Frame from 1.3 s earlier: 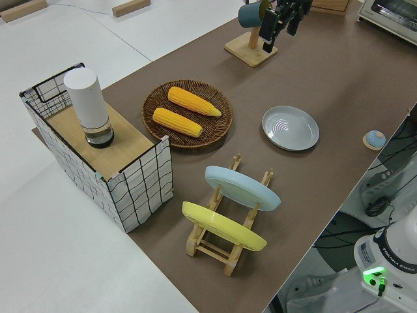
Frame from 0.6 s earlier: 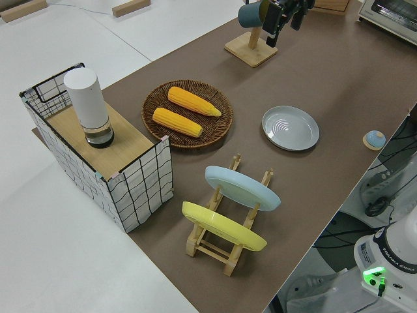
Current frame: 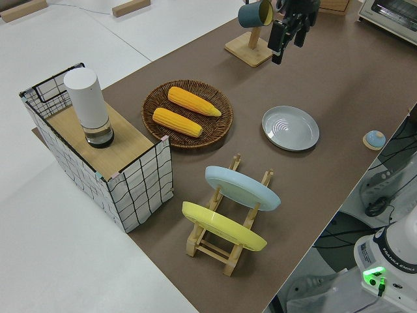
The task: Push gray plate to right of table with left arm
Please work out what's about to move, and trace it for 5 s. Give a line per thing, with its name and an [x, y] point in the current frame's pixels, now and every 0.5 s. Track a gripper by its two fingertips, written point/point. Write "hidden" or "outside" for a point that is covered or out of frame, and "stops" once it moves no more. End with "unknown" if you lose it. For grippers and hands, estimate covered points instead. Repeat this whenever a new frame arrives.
gray plate: [291, 128] [291, 128] [291, 128] [291, 128] [291, 128] [293, 128] [297, 127] [309, 114] [322, 100] [334, 90] [343, 82]
black robot gripper: [276, 63]/[298, 46] [274, 90]/[296, 74] [273, 118]/[294, 102] [272, 144]/[292, 129] [274, 148]/[287, 138] [277, 147]/[285, 140] [281, 143]/[284, 140] [295, 130]/[297, 127] [311, 115]/[312, 113] [326, 106]/[327, 103] [337, 98]/[339, 95]

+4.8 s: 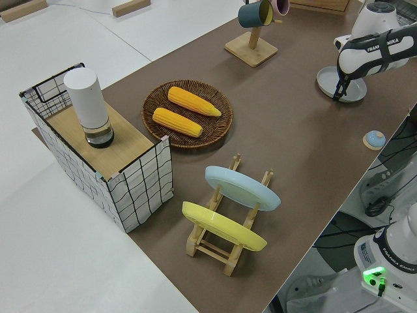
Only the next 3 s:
gray plate: [341, 84] [347, 79] [351, 74] stops
black robot gripper: [335, 100]/[336, 97] [341, 95]/[342, 92] [346, 90]/[347, 87] [342, 93]/[348, 83] [338, 92]/[347, 77] [326, 77]/[338, 61] [314, 61]/[328, 45]

